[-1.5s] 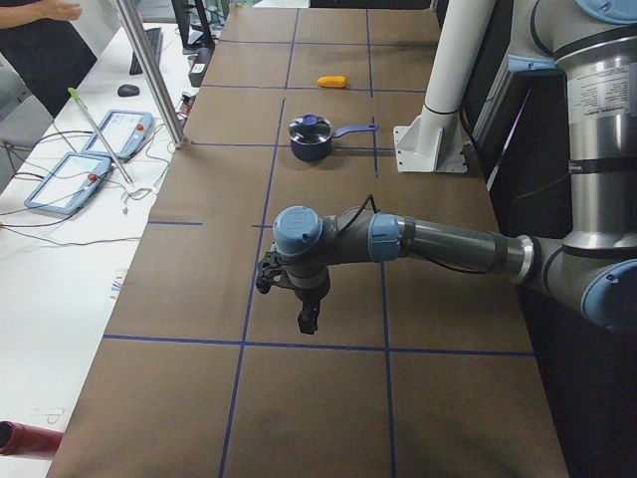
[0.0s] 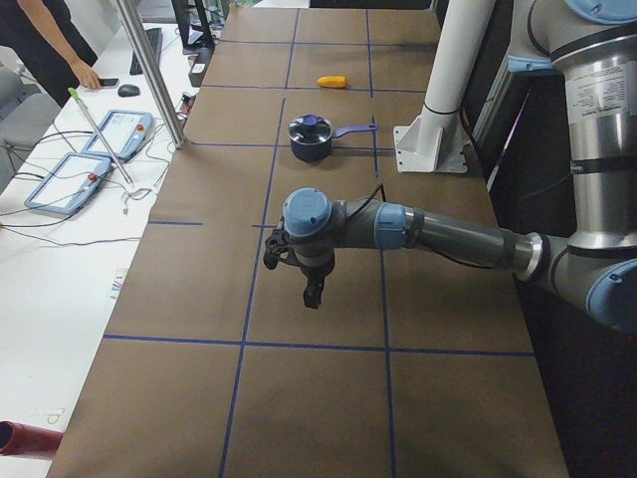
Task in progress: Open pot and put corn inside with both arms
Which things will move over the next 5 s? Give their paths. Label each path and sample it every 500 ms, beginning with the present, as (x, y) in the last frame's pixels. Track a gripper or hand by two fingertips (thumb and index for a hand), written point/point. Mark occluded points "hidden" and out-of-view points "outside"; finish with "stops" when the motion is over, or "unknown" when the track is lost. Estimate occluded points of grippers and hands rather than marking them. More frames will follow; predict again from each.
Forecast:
glass lid with blue knob: (310, 128) (310, 128) (310, 128) (310, 128) (310, 128) (310, 128) (310, 128) (310, 128) (310, 128) (310, 128) (312, 145)
human hand on the left: (99, 81)/(99, 88) (94, 79)/(95, 86) (90, 77)/(90, 84) (86, 75)/(85, 82) (75, 63)/(80, 68) (54, 74)/(60, 79) (31, 92)/(36, 98) (8, 110)/(12, 117) (28, 95)/(33, 102) (50, 79)/(55, 86) (87, 76)/(93, 81)
human hand on the right: outside outside outside outside (74, 60)/(82, 66) outside outside outside outside outside (90, 62)/(98, 63)
robot's left gripper: (318, 302)/(326, 268) (308, 217)/(313, 190) (325, 162)/(328, 142) (325, 134)/(327, 118) (312, 126)/(313, 111) (308, 125)/(308, 111) (306, 129)/(307, 114) (309, 131)/(309, 118) (310, 128)/(310, 118) (309, 115)/(309, 104) (313, 148)/(314, 136)

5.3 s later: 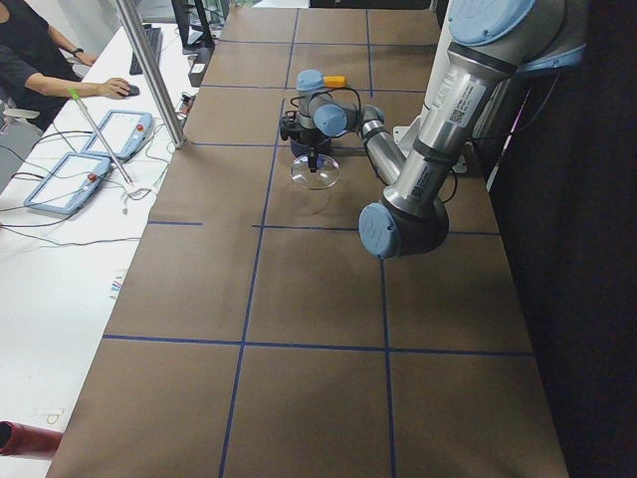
glass lid with blue knob: (315, 171) (315, 181) (316, 191) stops
yellow corn cob: (331, 82) (331, 82) (331, 82) (331, 82) (331, 82) (331, 82) (331, 82) (331, 82) (328, 83) (322, 95) (315, 116)
human hand on the left: (124, 86)/(132, 88) (114, 82)/(123, 85) (105, 79)/(113, 82) stops
robot's left gripper: (314, 174)/(314, 161) (312, 186)/(312, 174) (315, 192)/(314, 180) (314, 187)/(313, 170) (318, 185)/(316, 167) (323, 197)/(322, 178) stops
robot's right gripper: (340, 7)/outside (340, 7)/(336, 1) (340, 9)/(337, 2) (339, 15)/(335, 9) (330, 41)/(330, 33) (331, 71)/(334, 62) (334, 86)/(336, 76) (334, 89)/(335, 82) (333, 85)/(334, 81) (322, 104)/(325, 101) (317, 126)/(320, 122)

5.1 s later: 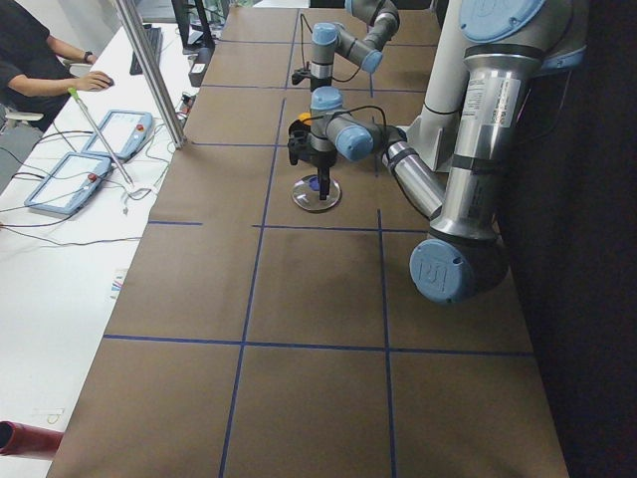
yellow corn cob: (315, 118) hidden hidden hidden (312, 141) stops
robot's left gripper: (323, 200)/(321, 180) (323, 200)/(321, 180) (323, 201)/(321, 181) (320, 224)/(324, 203) (307, 263)/(317, 238) (292, 304)/(304, 272) (303, 314)/(311, 280) (310, 321)/(317, 286) (309, 321)/(316, 287) (307, 322)/(315, 287) (310, 335)/(316, 300)
robot's right gripper: (317, 127)/(320, 123) (316, 132)/(319, 128) (313, 129)/(320, 121) (304, 84)/(312, 78) (312, 39)/(315, 33) (329, 16)/(328, 9) (335, 8)/(333, 1) stops

